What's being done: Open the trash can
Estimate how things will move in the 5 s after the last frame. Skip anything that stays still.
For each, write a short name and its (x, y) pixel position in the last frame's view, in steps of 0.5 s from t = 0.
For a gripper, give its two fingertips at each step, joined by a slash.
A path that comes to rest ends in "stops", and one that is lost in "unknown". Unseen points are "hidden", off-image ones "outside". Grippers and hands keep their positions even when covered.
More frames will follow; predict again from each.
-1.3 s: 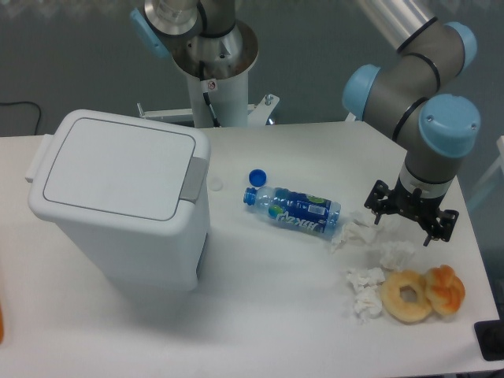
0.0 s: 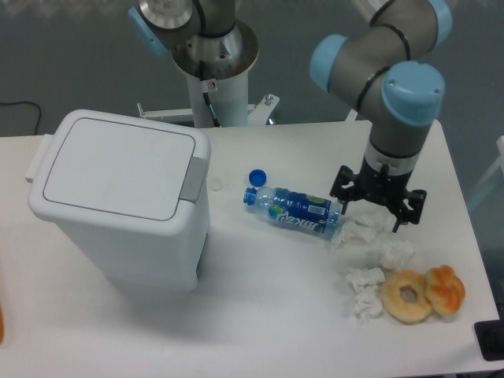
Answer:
white trash can lid: (119, 169) (119, 169) (119, 169) (119, 169) (119, 169) (119, 169) (78, 136) (49, 125) stops
gripper: (396, 226)/(349, 210) (355, 220)/(305, 207) (320, 200)/(268, 188) (251, 198)/(251, 198) (227, 195)/(227, 195) (201, 179)/(201, 179) (198, 183)/(198, 183) (201, 181)/(201, 181) (263, 179)/(205, 164) (351, 199)/(298, 190) (382, 215)/(337, 195)

